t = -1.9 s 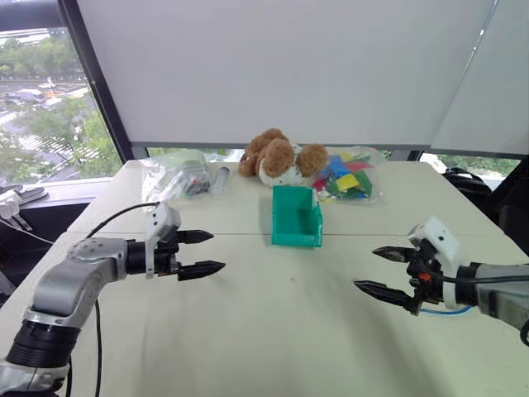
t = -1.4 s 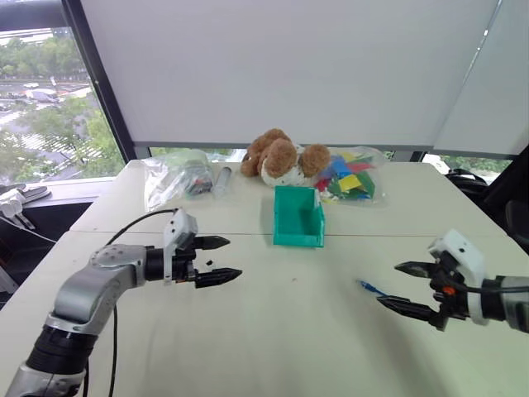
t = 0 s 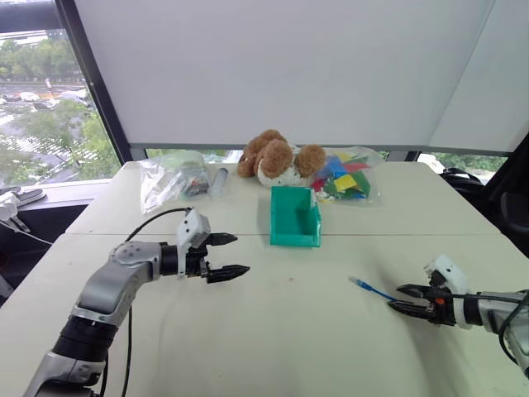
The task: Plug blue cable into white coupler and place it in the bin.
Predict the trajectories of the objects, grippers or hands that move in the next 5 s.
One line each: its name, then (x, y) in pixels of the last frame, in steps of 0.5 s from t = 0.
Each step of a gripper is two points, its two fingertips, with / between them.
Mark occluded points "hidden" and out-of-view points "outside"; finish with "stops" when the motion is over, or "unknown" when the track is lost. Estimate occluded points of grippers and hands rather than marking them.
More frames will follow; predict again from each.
blue ethernet cable: (412, 304) (354, 309) (313, 313) (308, 313) (308, 313) (308, 313) (317, 269) (326, 253) (332, 250) (339, 232) (341, 228)
left gripper: (238, 238)/(250, 268) (239, 237)/(251, 267) (244, 244)/(254, 277) (261, 273)/(264, 311) (269, 294)/(266, 333) (264, 308)/(263, 323) (276, 274)/(277, 281) (284, 259)/(285, 266) (286, 255)/(287, 263) (286, 253)/(287, 261) (282, 246)/(286, 275)
right gripper: (396, 289)/(388, 304) (336, 303)/(333, 311) (295, 307)/(296, 318) (303, 296)/(305, 328) (314, 288)/(312, 332) (316, 286)/(312, 329) (321, 277)/(306, 305) (297, 265)/(292, 272) (283, 254)/(281, 258) (283, 252)/(281, 254) (283, 251)/(281, 253)

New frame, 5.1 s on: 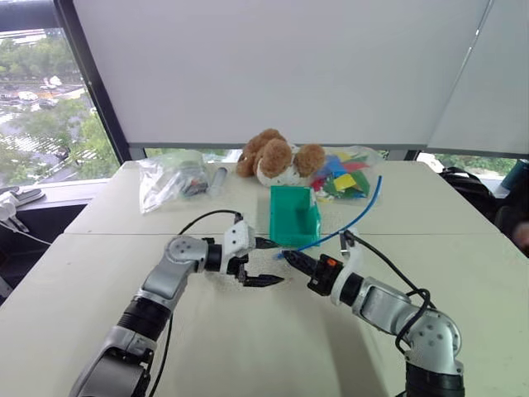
blue ethernet cable: (341, 228) (323, 222) (301, 230) (296, 232) (304, 228) (298, 244) (284, 265) (286, 266) (283, 268) (271, 273) (264, 276)
small white coupler: hidden (206, 266) (204, 266) (216, 272) (255, 283) (278, 294) (281, 299) stops
left gripper: (281, 245)/(285, 279) (229, 233)/(238, 264) (208, 244)/(219, 270) (220, 260)/(229, 281) (262, 280)/(266, 294) (287, 296)/(287, 306) (290, 300)/(290, 311) stops
right gripper: (283, 251)/(281, 253) (291, 259)/(288, 263) (279, 262)/(278, 268) (277, 263)/(276, 269) (280, 260)/(280, 267) (281, 272)/(282, 278) (276, 288)/(278, 294) (278, 287)/(280, 293) (280, 288)/(281, 293) (277, 289)/(279, 295) (274, 291)/(277, 298)

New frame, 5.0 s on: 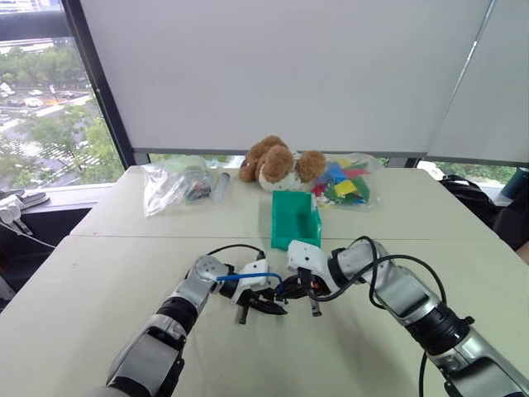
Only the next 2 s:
blue ethernet cable: (264, 276) (274, 271) (302, 154) (296, 174) (294, 179)
small white coupler: (280, 301) (278, 305) (288, 207) (294, 221) (300, 226)
left gripper: (288, 303)/(288, 313) (279, 289)/(277, 325) (228, 246)/(238, 276) (224, 242)/(239, 269) (222, 243)/(238, 270)
right gripper: (274, 291)/(277, 298) (274, 293)/(276, 299) (292, 193)/(290, 198) (289, 198)/(288, 202) (285, 188)/(283, 192)

